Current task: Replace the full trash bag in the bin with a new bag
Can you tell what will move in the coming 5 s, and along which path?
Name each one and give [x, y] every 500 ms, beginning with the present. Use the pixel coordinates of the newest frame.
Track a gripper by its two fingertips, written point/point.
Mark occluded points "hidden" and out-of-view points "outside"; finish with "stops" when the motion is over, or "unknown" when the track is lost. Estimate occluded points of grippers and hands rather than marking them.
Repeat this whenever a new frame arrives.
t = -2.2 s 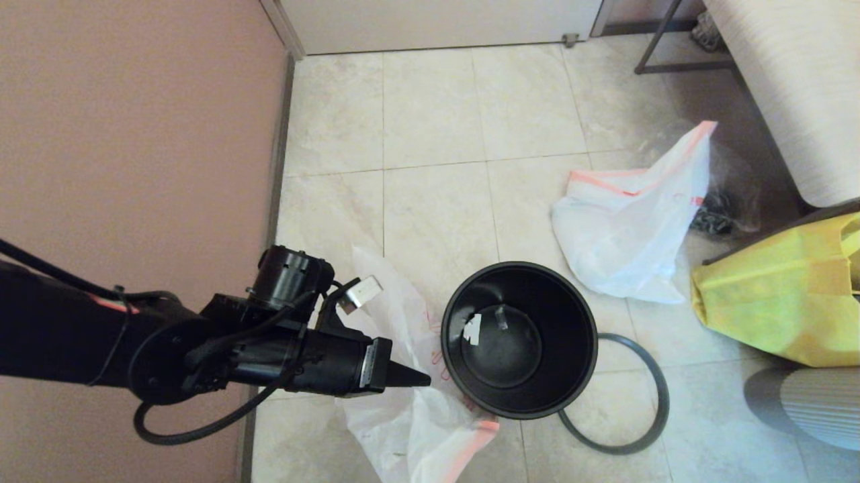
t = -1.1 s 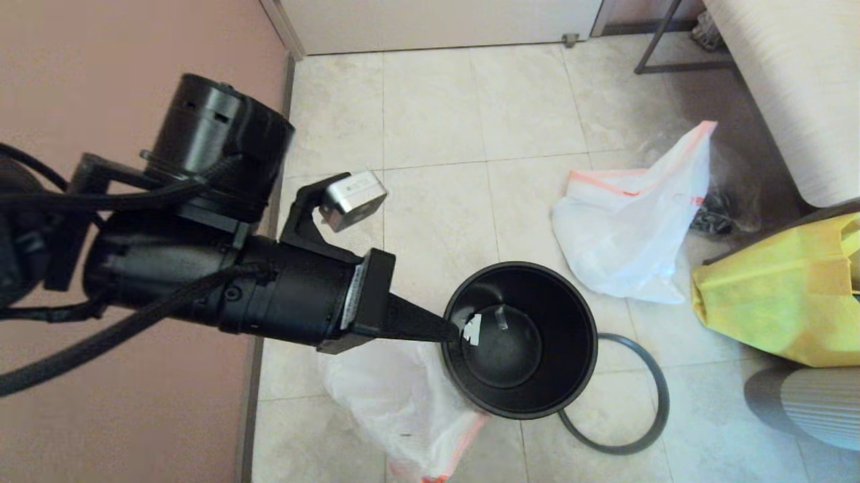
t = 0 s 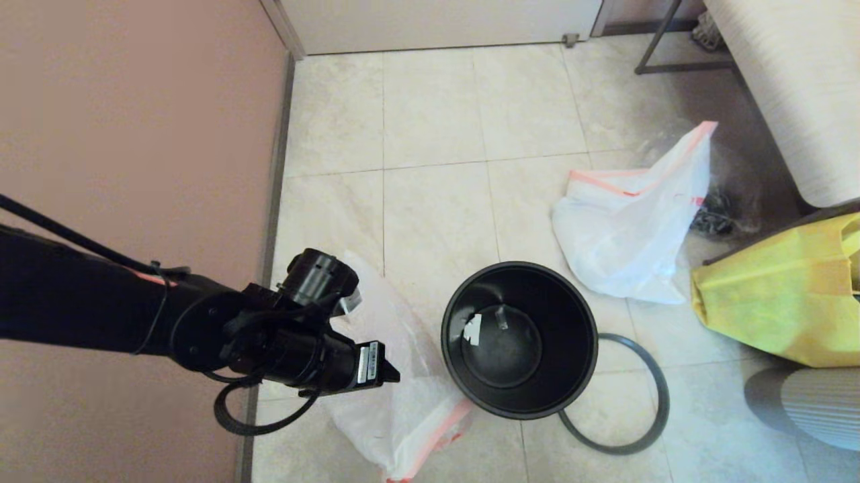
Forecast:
white plastic bag with red print: [387, 370] [385, 369] [384, 369] [384, 369] [384, 369] [382, 369] [379, 370] [388, 379] [381, 391] [413, 373] [462, 347]
robot's left gripper: [361, 383]/[397, 379] [332, 451]/[391, 471] [331, 459]/outside [350, 452]/outside [363, 453]/outside [373, 417]/[411, 449] [390, 420]/[391, 420] [368, 390]/[369, 390] [331, 372]/[332, 373] [332, 318]/[334, 319] [419, 255]/[421, 255]
robot's right gripper: outside outside [823, 440]/[825, 440] [817, 446]/[818, 446] [817, 436]/[818, 436] [823, 424]/[824, 424] [830, 424]/[831, 424] [837, 423]/[838, 423] [828, 396]/[829, 396] [791, 360]/[792, 360] [747, 346]/[748, 346]

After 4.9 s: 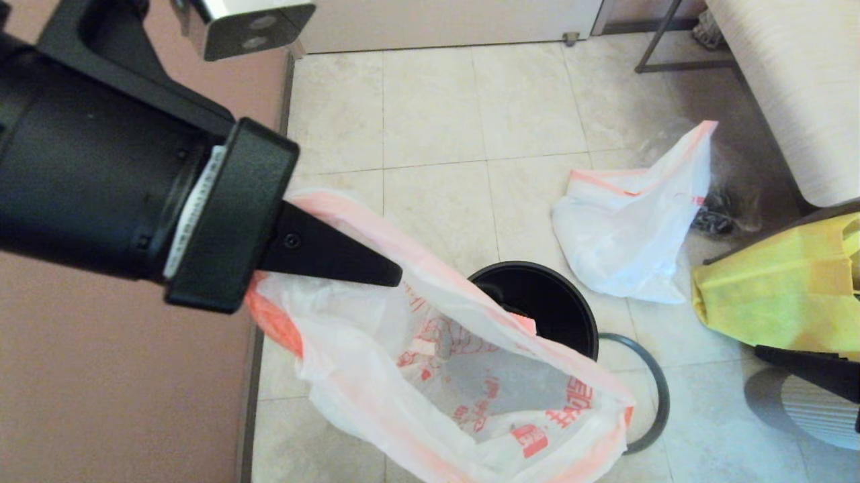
white plastic bag with red print: [441, 356] [522, 322] [588, 292] [578, 294] [574, 314] [613, 338] [657, 348] [656, 355] [637, 353] [618, 346] [599, 342]
robot's left gripper: [393, 277]/[395, 277] [514, 230]/[516, 230] [571, 181]/[575, 180] [533, 141]/[537, 137] [586, 208]/[590, 206] [706, 257]/[712, 255] [775, 287]/[781, 286] [725, 288]/[729, 287] [619, 252]/[621, 251] [546, 227]/[547, 226] [501, 211]/[502, 210]
robot's right gripper: [757, 347]/[758, 347] [735, 341]/[736, 341] [761, 313]/[762, 314] [765, 284]/[767, 284] [756, 291]/[757, 292] [744, 294]/[745, 295] [749, 293]/[750, 293] [771, 288]/[772, 289] [809, 323]/[811, 324] [744, 339]/[788, 357] [725, 339]/[789, 361]

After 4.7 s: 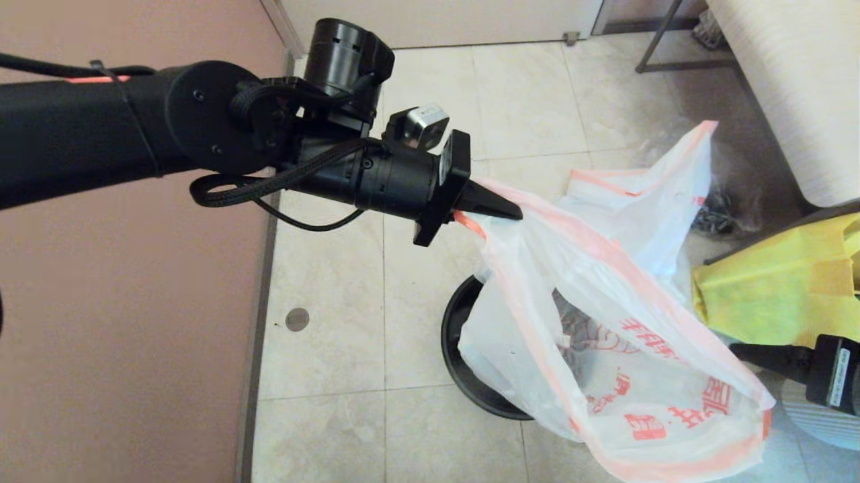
white plastic bag with red print: [609, 342] [590, 341] [572, 340] [564, 336] [563, 331] [561, 325] [555, 323] [540, 335] [524, 334] [520, 322] [522, 320]
robot's left gripper: [522, 219]/[523, 218] [497, 215]/[498, 214] [487, 207]/[488, 206] [483, 201]/[484, 201] [484, 195]/[484, 194] [481, 191]/[482, 190] [469, 201]/[480, 188] [441, 226]/[480, 191] [370, 331]/[428, 325] [373, 327]/[439, 323] [433, 361]/[513, 362]
robot's right gripper: [729, 344]/[787, 363] [735, 341]/[800, 363] [720, 409]/[781, 389] [668, 372]/[732, 351] [656, 391]/[719, 363] [637, 365]/[682, 351] [657, 361]/[658, 361] [644, 347]/[645, 346] [635, 327]/[636, 326] [634, 315]/[635, 315] [625, 299]/[626, 299]

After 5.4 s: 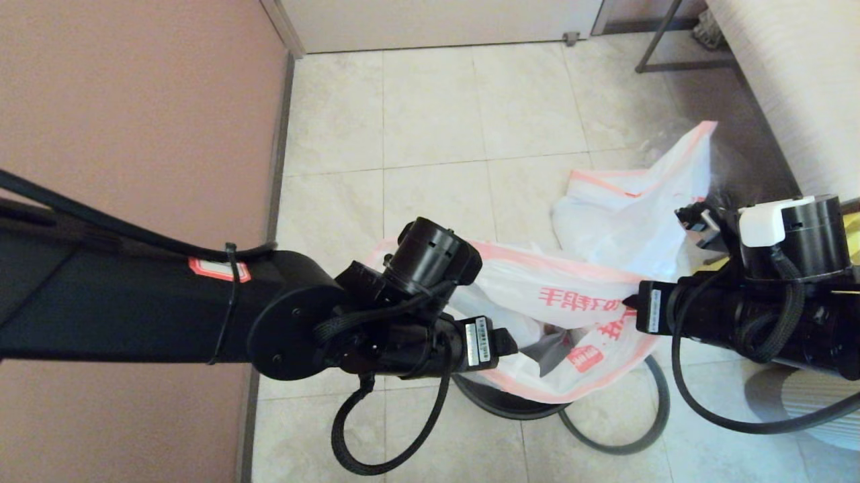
white plastic bag with red print: [515, 317] [522, 313] [523, 317] [520, 331] [517, 341] [512, 349] [509, 342] [508, 333] [496, 321] [469, 312] [443, 311]
black trash bin: [519, 341] [519, 341] [519, 341] [519, 341] [520, 340] [518, 340] [512, 329] [510, 323] [501, 312] [476, 299] [451, 292]
robot's left gripper: [442, 359]/[515, 351] [433, 324]/[481, 311] [458, 301]/[459, 300] [480, 314]/[481, 314] [441, 372]/[442, 371] [438, 387]/[440, 386] [440, 382]/[441, 382] [436, 372]/[437, 372] [426, 363]/[427, 363] [396, 356]/[397, 356] [374, 350]/[375, 350]
robot's right gripper: [627, 296]/[628, 297] [631, 294]/[632, 294] [602, 284]/[603, 284] [569, 313]/[570, 313] [611, 352]/[612, 352] [593, 371]/[594, 371] [589, 367]/[590, 366] [602, 375]/[603, 375] [583, 346]/[584, 346] [546, 322]/[547, 322] [521, 316]/[522, 316]

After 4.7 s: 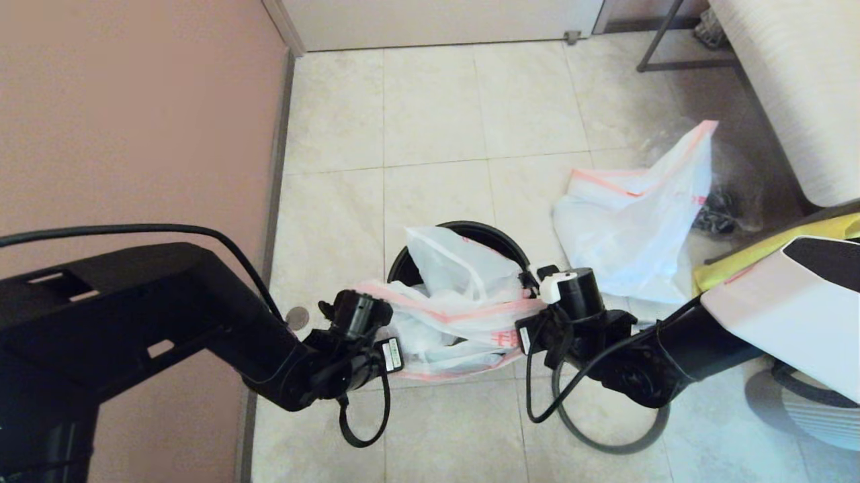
white plastic bag with red print: [451, 310] [437, 311] [437, 313] [450, 328] [451, 331] [456, 331] [463, 329] [467, 327] [470, 326] [462, 318] [454, 310]
black trash bin: [458, 294] [445, 291] [447, 293] [468, 306] [473, 309] [473, 309] [474, 309] [482, 309] [492, 309] [484, 299] [474, 288]
robot's left gripper: [383, 356]/[383, 356] [371, 352]/[372, 352] [368, 350]/[391, 346] [356, 363]/[401, 357] [336, 376]/[392, 369] [364, 372]/[426, 358] [388, 368]/[448, 352] [414, 345]/[457, 328] [432, 338]/[438, 335] [416, 319]/[422, 317] [404, 315]/[410, 312]
robot's right gripper: [531, 316]/[532, 316] [510, 319]/[511, 319] [503, 333]/[529, 324] [511, 353]/[558, 335] [507, 353]/[560, 333] [512, 348]/[568, 330] [511, 340]/[569, 323] [512, 339]/[570, 321] [512, 338]/[570, 321] [509, 358]/[565, 338] [517, 375]/[566, 351]

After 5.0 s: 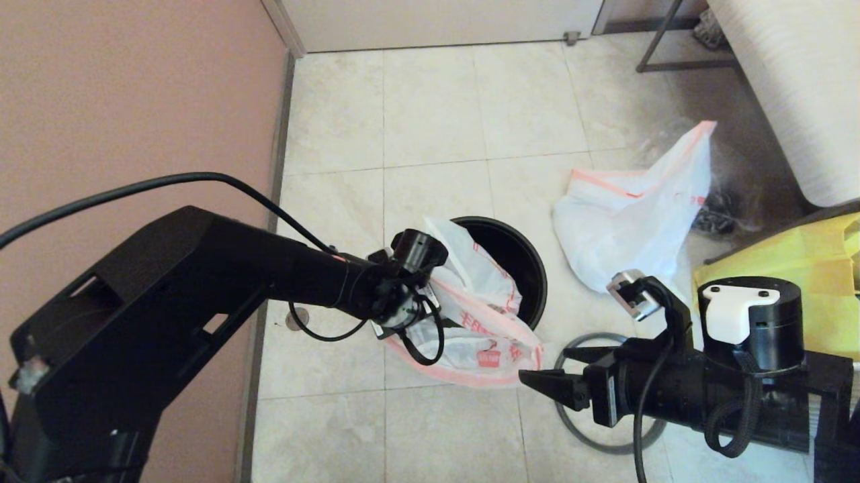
white plastic bag with red print: [454, 310] [446, 301] [448, 301] [453, 303] [457, 306] [457, 318] [457, 330] [457, 341] [463, 346] [479, 355] [476, 345]
black trash bin: [474, 288] [460, 278] [459, 279] [461, 281] [461, 283] [461, 297] [461, 311] [461, 325] [465, 331] [487, 342] [490, 334]
robot's left gripper: [404, 315]/[410, 312] [391, 308]/[397, 305] [400, 314]/[406, 311] [402, 318]/[407, 315] [402, 318]/[407, 315] [405, 338]/[411, 334] [405, 361]/[411, 358] [417, 378]/[424, 375] [427, 381]/[435, 379] [430, 378]/[438, 375] [431, 365]/[438, 363]
robot's right gripper: [517, 375]/[566, 351] [523, 366]/[542, 355] [495, 349]/[496, 348] [517, 345]/[517, 345] [527, 354]/[528, 354] [535, 316]/[536, 316] [534, 301]/[535, 301] [529, 295]/[531, 295] [525, 286]/[526, 286] [539, 295]/[540, 295] [533, 333]/[534, 333]

